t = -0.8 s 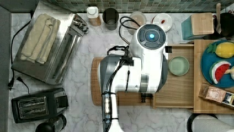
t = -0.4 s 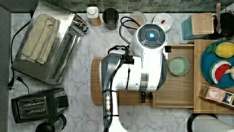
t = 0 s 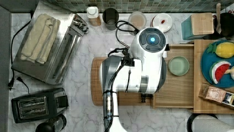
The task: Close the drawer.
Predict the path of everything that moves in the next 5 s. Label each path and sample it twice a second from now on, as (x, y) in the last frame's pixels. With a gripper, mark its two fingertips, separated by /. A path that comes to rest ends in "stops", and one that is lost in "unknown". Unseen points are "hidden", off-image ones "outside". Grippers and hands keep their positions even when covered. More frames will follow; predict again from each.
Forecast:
wooden drawer with black handle: (173, 76) (173, 76) (173, 76) (173, 76) (173, 76) (173, 76) (173, 76) (175, 76) (178, 76) (184, 76) (195, 76)
small green bowl: (179, 66) (179, 66) (179, 66) (179, 66) (179, 66) (179, 66) (179, 66) (180, 66) (182, 66) (188, 66) (192, 66)
gripper: (135, 62)/(132, 60) (129, 63)/(126, 61) (117, 73)/(114, 72) (116, 78)/(113, 77) (124, 77)/(121, 76) (128, 79)/(125, 78) (132, 78)/(129, 78) (141, 79)/(138, 79) (143, 77)/(141, 77) (149, 76)/(146, 77) (161, 74)/(158, 75)

